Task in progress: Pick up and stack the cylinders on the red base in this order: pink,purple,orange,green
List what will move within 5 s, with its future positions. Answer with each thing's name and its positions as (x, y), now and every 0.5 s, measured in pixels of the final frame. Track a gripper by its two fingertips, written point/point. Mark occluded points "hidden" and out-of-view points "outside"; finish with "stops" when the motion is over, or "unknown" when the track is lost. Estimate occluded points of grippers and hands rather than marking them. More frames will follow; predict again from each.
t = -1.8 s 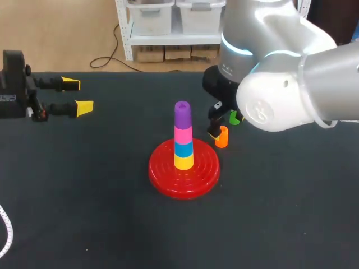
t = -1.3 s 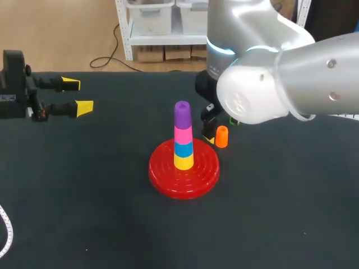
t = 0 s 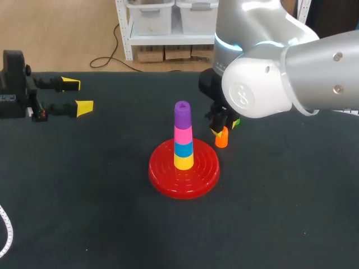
orange cylinder: (222, 137) (220, 121) (218, 101) (211, 74) (192, 75) (182, 85) (179, 94) (179, 95) (180, 94) (181, 96) (182, 98)
robot's right gripper: (219, 135)/(229, 128) (220, 132)/(227, 127) (218, 97)/(225, 92) (214, 62)/(220, 55) (195, 65)/(200, 57) (182, 79)/(186, 70) (181, 89)/(185, 81) (178, 89)/(182, 81) (182, 89)/(186, 80) (183, 91)/(187, 82) (183, 93)/(187, 85)

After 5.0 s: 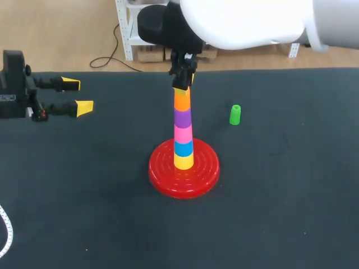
robot's right gripper: (183, 93)/(187, 85) (182, 93)/(186, 85) (182, 95)/(186, 87) (188, 75)/(203, 53) (227, 87)/(253, 69) (240, 102)/(266, 91) (232, 110)/(257, 96) (226, 111)/(251, 98) (226, 110)/(247, 99) (230, 111)/(242, 105) (231, 110)/(240, 106)

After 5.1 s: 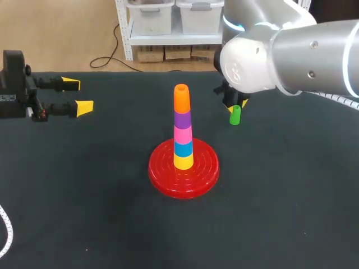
green cylinder: (235, 115) (238, 113) (229, 80) (218, 41) (208, 50) (197, 59) (187, 68) (185, 72) (182, 76) (181, 78) (181, 79)
robot's right gripper: (232, 110)/(240, 106) (235, 108)/(242, 105) (226, 74)/(233, 70) (215, 35)/(221, 29) (204, 28)/(210, 21) (192, 36)/(198, 28) (182, 61)/(188, 53) (177, 69)/(183, 61) (175, 71)/(181, 63) (176, 73)/(182, 66) (176, 75)/(183, 67)

